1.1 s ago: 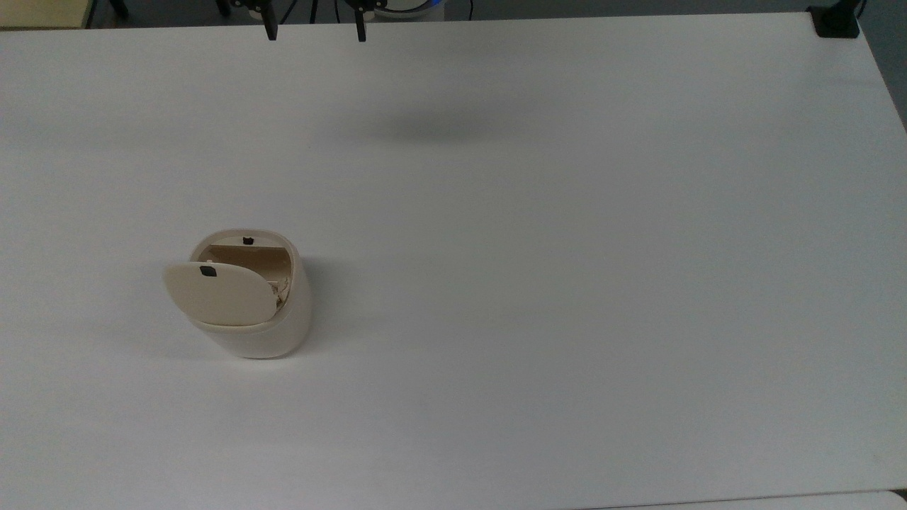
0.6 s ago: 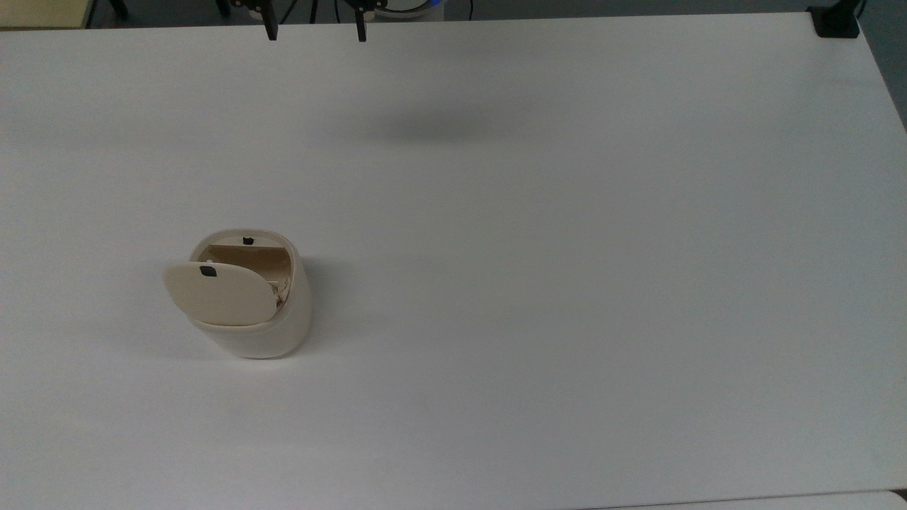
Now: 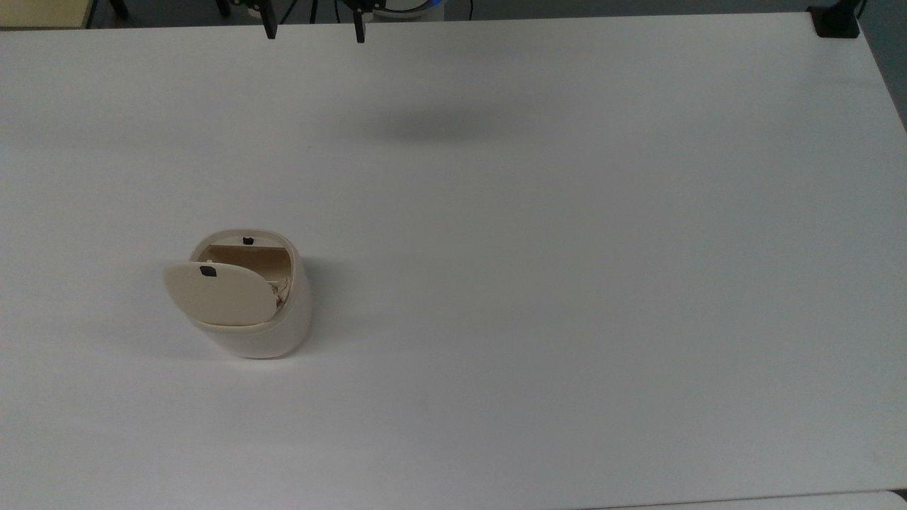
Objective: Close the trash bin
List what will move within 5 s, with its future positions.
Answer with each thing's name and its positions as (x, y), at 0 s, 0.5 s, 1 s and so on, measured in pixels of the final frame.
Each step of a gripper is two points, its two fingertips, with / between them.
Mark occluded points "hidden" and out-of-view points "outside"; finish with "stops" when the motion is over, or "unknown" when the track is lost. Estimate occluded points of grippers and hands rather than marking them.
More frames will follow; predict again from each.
gripper: (278, 36)/(358, 39) (275, 26)/(351, 43) (251, 83)/(311, 114) (191, 166)/(221, 194) (190, 247)/(190, 248) (195, 272)/(195, 273) (197, 282)/(198, 282) (193, 283)/(194, 284) (198, 282)/(198, 283) (203, 269)/(203, 270) (204, 262)/(204, 263)

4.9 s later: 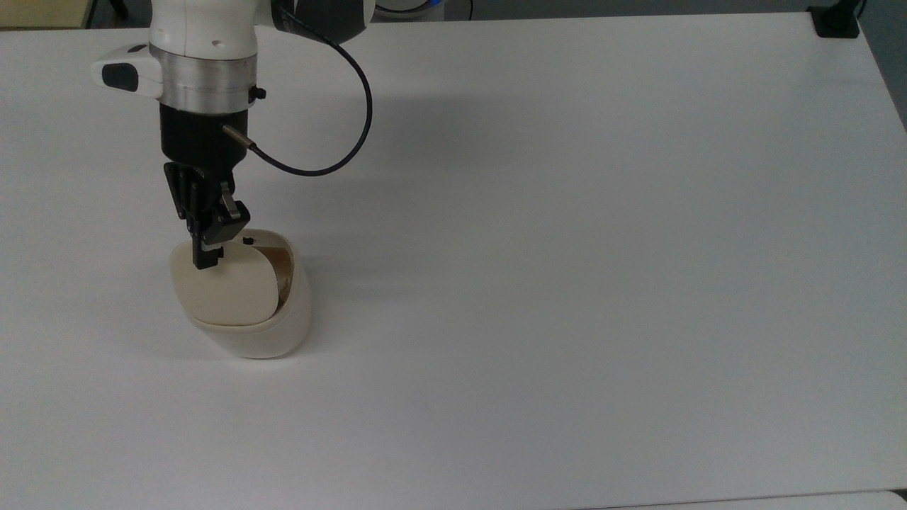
gripper: (207, 265)/(208, 265) (207, 251)/(208, 251) (224, 244)/(225, 244) (242, 249)/(242, 250) (248, 256)/(248, 256) (249, 256)/(249, 257) (255, 205)/(256, 206) (309, 80)/(359, 108) (326, 54)/(402, 72) (309, 56)/(388, 59) (295, 46)/(374, 43)

